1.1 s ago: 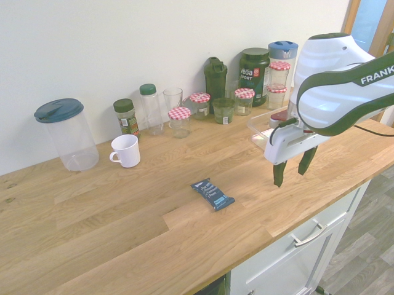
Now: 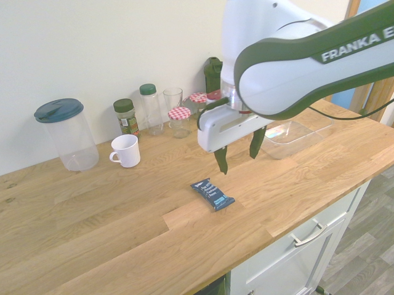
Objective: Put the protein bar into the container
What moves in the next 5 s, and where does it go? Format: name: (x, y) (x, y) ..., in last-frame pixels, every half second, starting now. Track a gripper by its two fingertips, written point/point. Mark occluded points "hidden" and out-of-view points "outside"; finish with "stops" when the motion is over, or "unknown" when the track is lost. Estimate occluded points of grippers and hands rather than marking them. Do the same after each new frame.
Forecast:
blue protein bar: (212, 194) (212, 194) (212, 194) (212, 194) (212, 194) (210, 195) (211, 195) (218, 155) (268, 109) (293, 106) (298, 111)
robot gripper: (225, 174)/(252, 159) (208, 192)/(235, 178) (206, 204)/(231, 188) (204, 207)/(227, 191) (201, 208)/(223, 192) (205, 205)/(218, 196) (207, 203)/(216, 197) (215, 162)/(224, 156) (263, 115)/(274, 110) (288, 111)/(298, 109) (293, 116)/(302, 114)

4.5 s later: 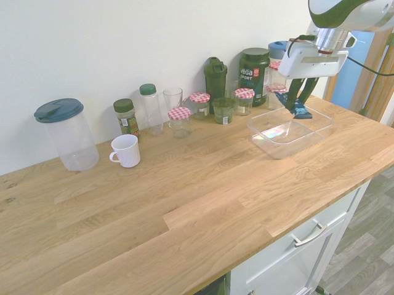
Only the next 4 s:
blue protein bar: (293, 106) (297, 111) (302, 116) (305, 121) (303, 122) (298, 118) (291, 112) (284, 116) (281, 119)
robot gripper: (288, 111)/(298, 108) (293, 116)/(302, 113) (297, 121)/(306, 118) (300, 125)/(309, 123) (299, 127)/(307, 124) (294, 122)/(302, 120) (287, 116)/(295, 114) (281, 120)/(289, 118) (278, 122)/(286, 120)

